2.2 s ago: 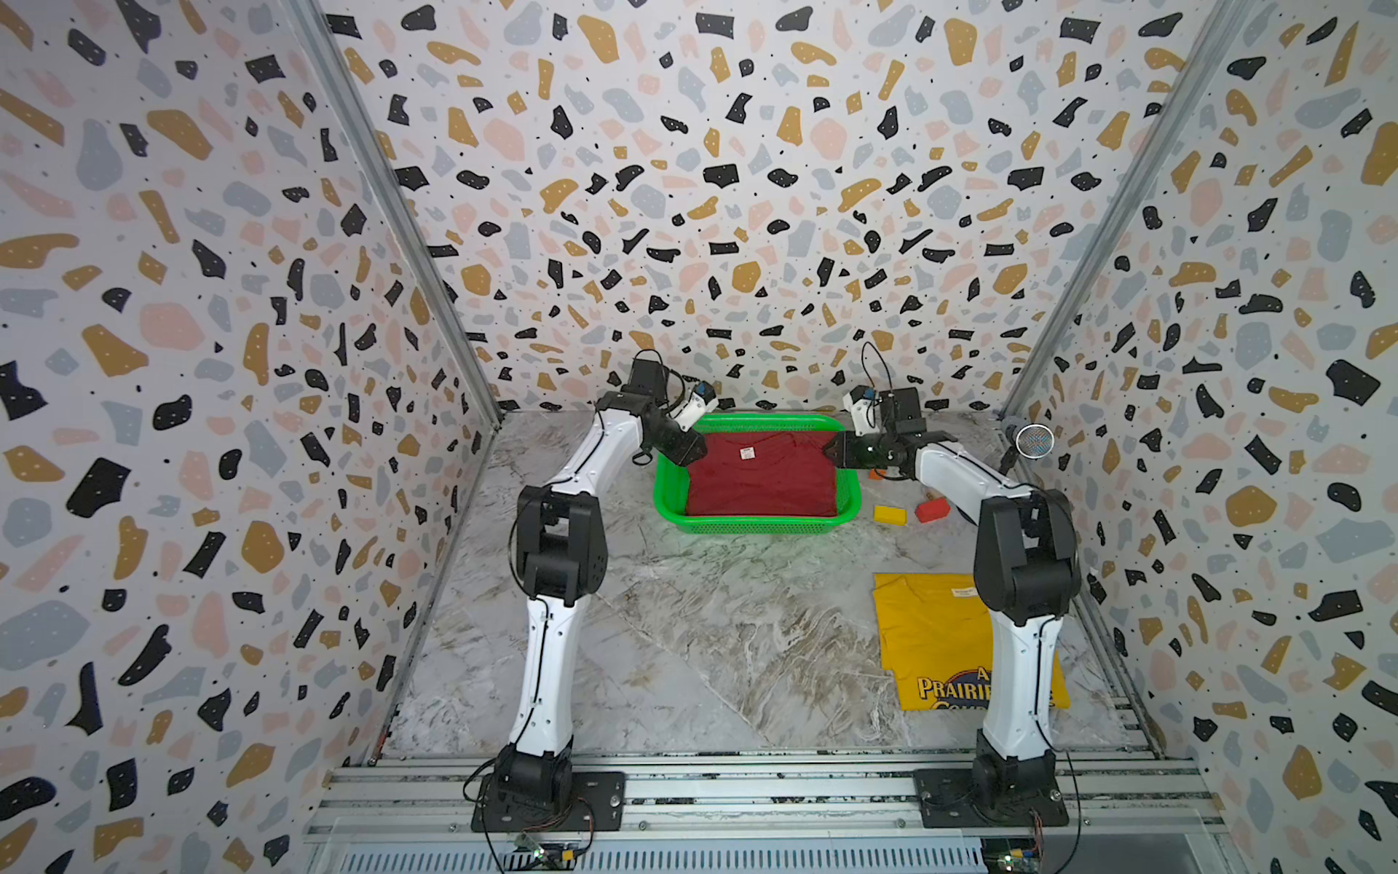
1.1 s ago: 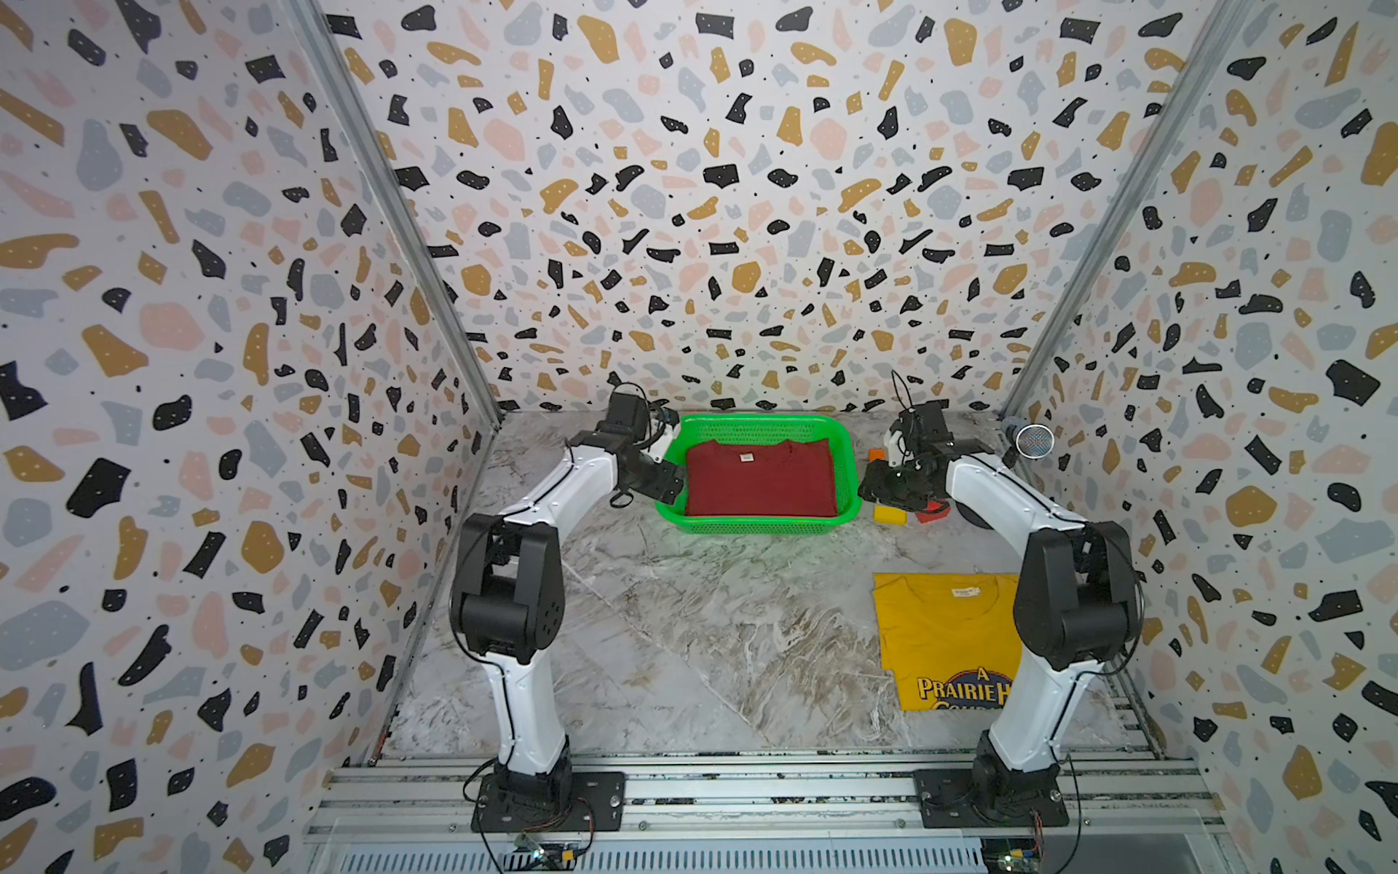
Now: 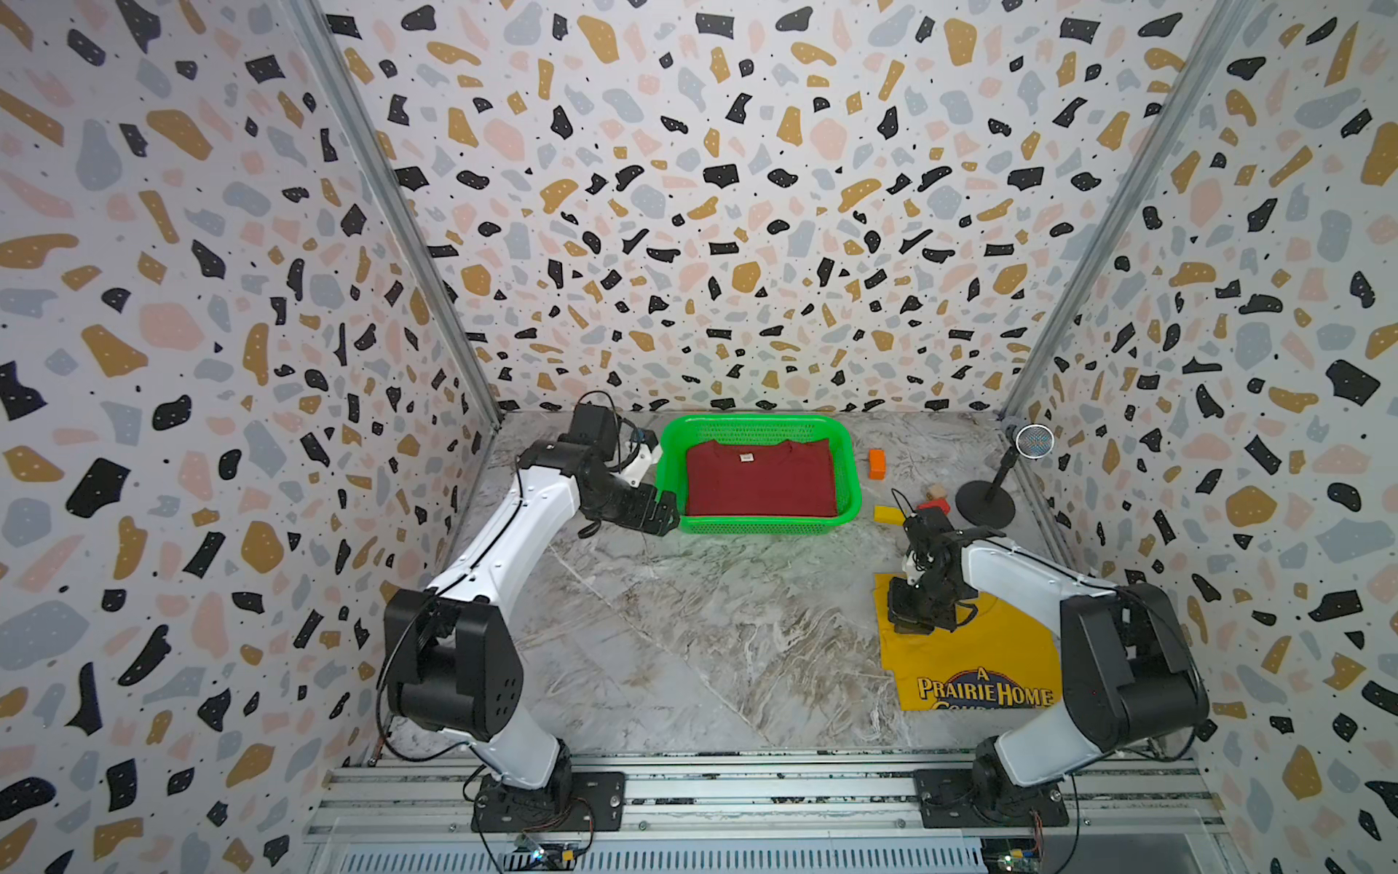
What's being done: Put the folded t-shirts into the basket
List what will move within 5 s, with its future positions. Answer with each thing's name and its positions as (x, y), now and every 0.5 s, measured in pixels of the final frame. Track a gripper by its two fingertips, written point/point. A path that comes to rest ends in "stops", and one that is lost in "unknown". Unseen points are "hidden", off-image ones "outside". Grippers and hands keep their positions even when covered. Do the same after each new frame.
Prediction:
yellow printed t-shirt: (970, 640) (923, 640) (877, 640) (844, 637) (820, 632) (806, 629) (806, 629) (806, 629) (782, 647) stops
left gripper: (668, 533)/(679, 513) (676, 567)/(687, 550) (683, 600)/(694, 586) (689, 614)/(700, 600) (694, 614)/(705, 599) (702, 613)/(712, 598) (715, 609)/(724, 595) (727, 605)/(736, 592) (717, 607)/(725, 594) stops
right gripper: (889, 612)/(898, 625) (860, 599)/(869, 610) (831, 586)/(840, 596) (807, 591)/(816, 601) (787, 608)/(796, 619) (792, 613)/(802, 625) (835, 601)/(847, 613) (878, 588)/(891, 601) (867, 607)/(880, 621) (863, 610)/(876, 621) (854, 599)/(876, 614)

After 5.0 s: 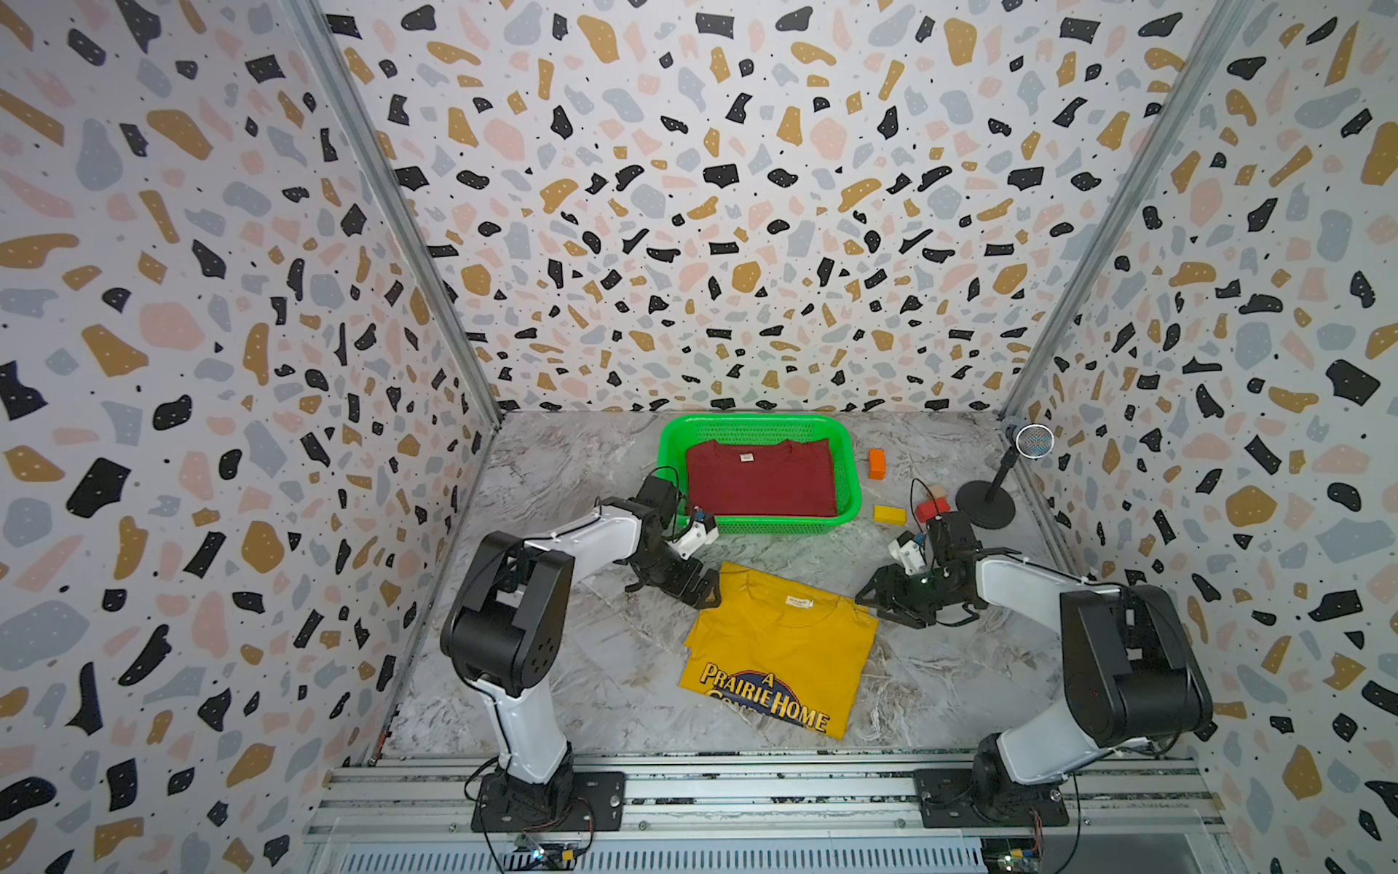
yellow printed t-shirt: (782, 647) (782, 647) (782, 647) (782, 647) (782, 647) (781, 647) (780, 647) (778, 647) (778, 636) (779, 622) (772, 571)
left gripper: (712, 607)/(721, 594) (712, 607)/(721, 594) (712, 608)/(721, 595) (712, 610)/(721, 597) (712, 610)/(721, 597) (717, 603)/(725, 591) (726, 592)/(732, 583) (734, 581)/(739, 574) (725, 579)/(729, 572) (711, 579)/(715, 572) (695, 547)/(699, 541)
right gripper: (854, 599)/(876, 614) (841, 582)/(875, 602) (836, 587)/(871, 609) (840, 593)/(871, 615) (844, 600)/(875, 622) (846, 603)/(872, 622) (847, 603)/(866, 617) (847, 603)/(860, 613) (845, 585)/(854, 593) (842, 562)/(849, 569) (835, 514)/(842, 520)

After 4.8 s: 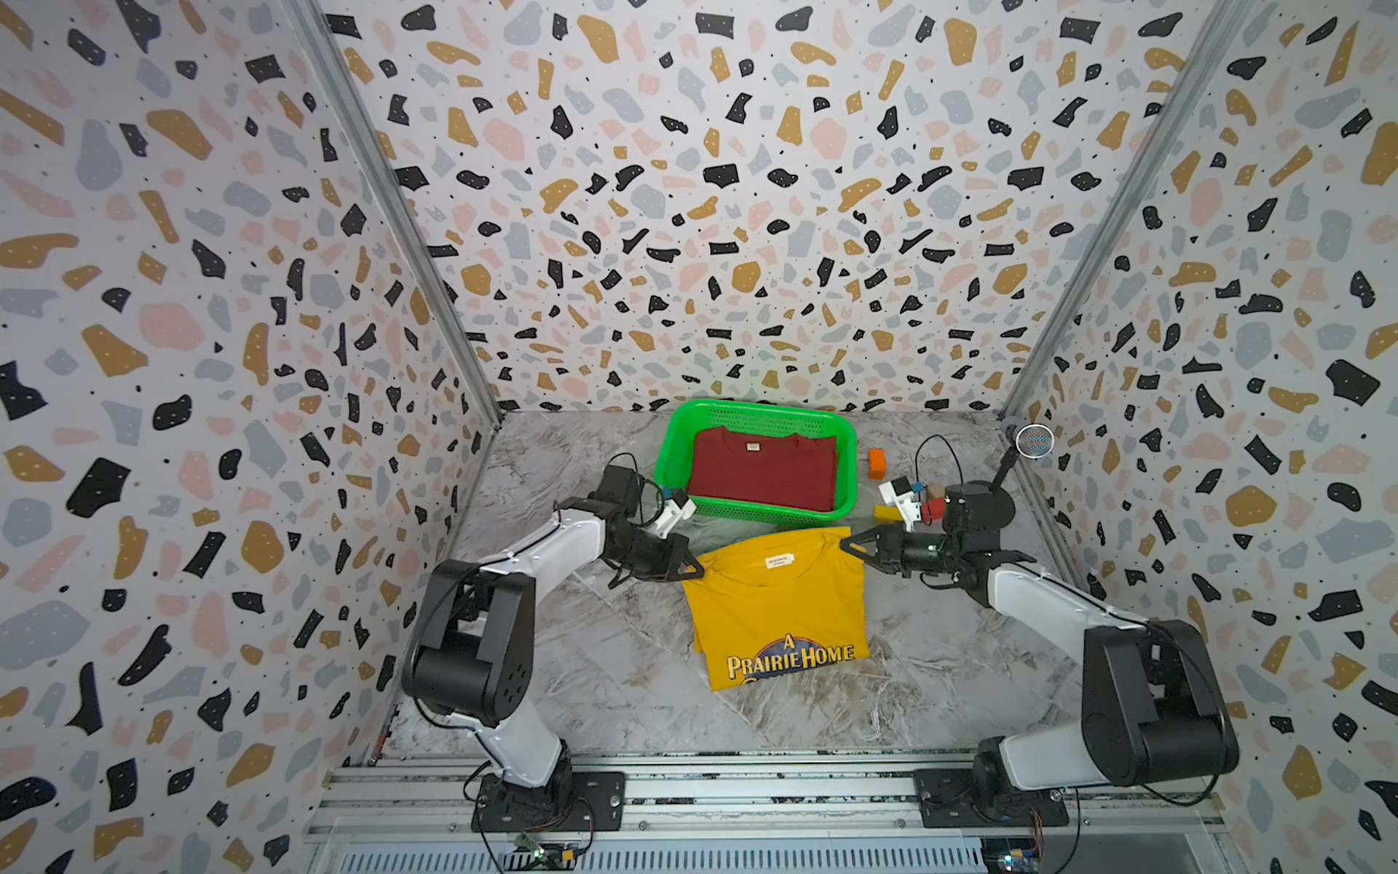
yellow printed t-shirt: (778, 605) (762, 520) (758, 465) stops
left gripper: (701, 577)/(706, 570) (686, 503)/(690, 496) (688, 435)/(692, 428) (697, 428)/(701, 422) (701, 431)/(707, 424) (706, 434)/(712, 425) (692, 463)/(698, 449) (665, 511)/(671, 487) (638, 558)/(644, 525) (629, 589)/(635, 552) (631, 598)/(636, 560)
right gripper: (839, 542)/(845, 548) (830, 472)/(837, 479) (824, 415)/(830, 422) (824, 428)/(828, 435) (825, 430)/(832, 438) (827, 432)/(835, 440) (845, 458)/(853, 472) (874, 499)/(880, 522) (904, 541)/(907, 572) (916, 558)/(917, 593) (916, 554)/(916, 589)

